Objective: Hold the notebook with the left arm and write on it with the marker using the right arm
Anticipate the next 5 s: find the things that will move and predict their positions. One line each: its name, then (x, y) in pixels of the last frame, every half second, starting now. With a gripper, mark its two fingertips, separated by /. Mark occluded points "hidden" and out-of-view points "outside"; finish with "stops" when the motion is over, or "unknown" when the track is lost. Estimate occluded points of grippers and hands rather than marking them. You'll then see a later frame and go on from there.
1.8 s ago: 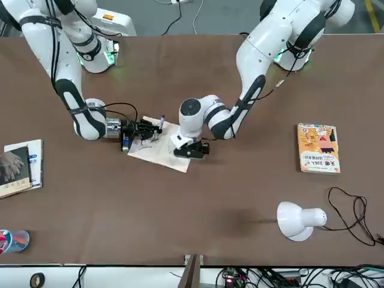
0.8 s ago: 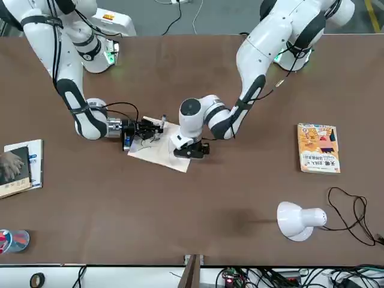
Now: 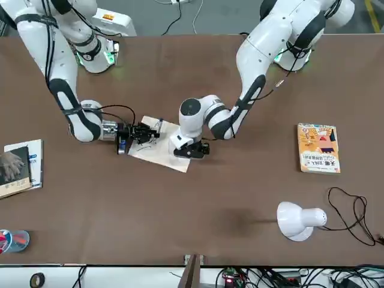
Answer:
blue and white marker: (158, 130) (150, 128) (131, 123) (108, 125) (87, 134) (68, 145) (65, 156) (64, 162) (62, 163) (64, 164) (69, 166)
left gripper: (159, 136)/(160, 132) (152, 134)/(152, 131) (133, 128)/(133, 125) (111, 130)/(111, 127) (90, 138)/(90, 135) (72, 148)/(71, 145) (68, 159)/(68, 155) (68, 164)/(67, 160) (66, 165)/(65, 161) (67, 166)/(66, 161) (68, 165)/(67, 158)
right gripper: (179, 152)/(182, 150) (179, 152)/(182, 150) (179, 152)/(182, 150) (180, 153)/(183, 150) (183, 155)/(187, 152) (190, 156)/(194, 153) (216, 159)/(219, 153) (249, 160)/(252, 152) (288, 153)/(289, 144) (314, 142)/(314, 132) (339, 132)/(338, 121)

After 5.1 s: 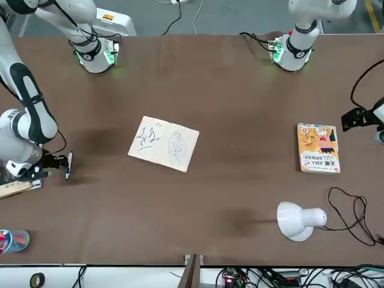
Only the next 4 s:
left gripper: (68, 165)/(67, 158) (69, 165)/(67, 158) (78, 159)/(77, 153) (71, 150)/(70, 143) (36, 140)/(36, 130) (9, 126)/(10, 116) (6, 116)/(7, 106) (8, 118)/(9, 108) (11, 121)/(12, 111)
right gripper: (343, 130)/(342, 118) (346, 119)/(345, 106) (348, 109)/(348, 95) (350, 101)/(350, 87) stops

